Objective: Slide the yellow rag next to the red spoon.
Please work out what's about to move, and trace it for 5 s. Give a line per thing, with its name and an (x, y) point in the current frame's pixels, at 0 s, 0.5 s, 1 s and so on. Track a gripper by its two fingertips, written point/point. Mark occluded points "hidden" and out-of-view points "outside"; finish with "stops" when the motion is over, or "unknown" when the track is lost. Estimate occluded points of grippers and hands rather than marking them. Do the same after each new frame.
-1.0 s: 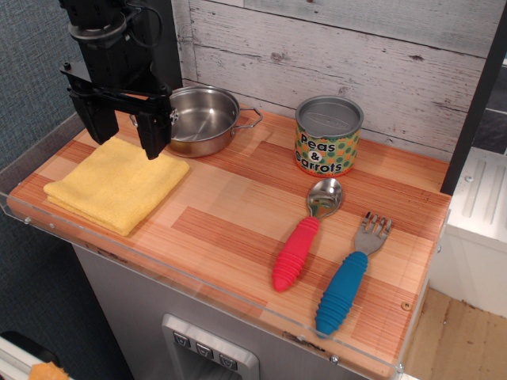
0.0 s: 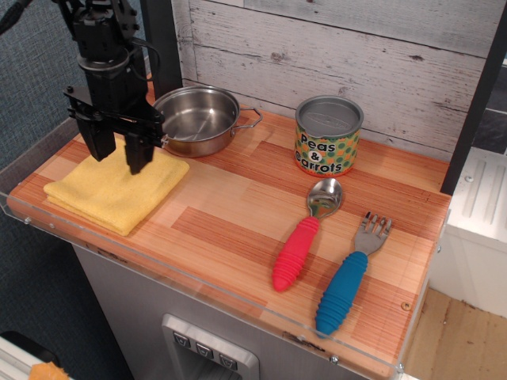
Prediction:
yellow folded rag: (117, 184) (117, 184) (117, 184) (132, 190) (160, 199) (187, 212) (207, 223) (210, 225) stops
black robot gripper: (101, 160)/(135, 173) (107, 173)/(118, 178) (110, 181)/(117, 184) (126, 186)/(132, 189) (152, 193)/(159, 196) (178, 206)/(185, 209) (198, 216)/(205, 219) (203, 217)/(210, 220) (207, 213)/(214, 216) (193, 195)/(212, 200) (167, 176)/(218, 189)

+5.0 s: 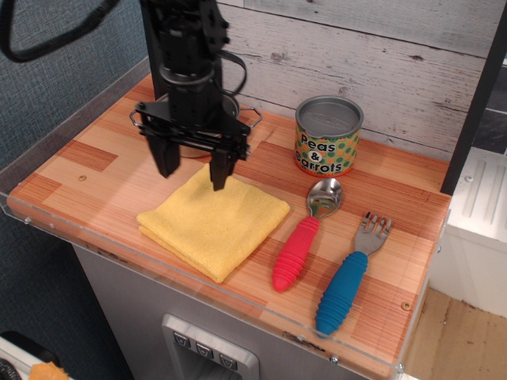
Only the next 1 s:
black robot gripper: (167, 176)/(218, 189) (164, 147)/(217, 158) (187, 123)/(241, 134)

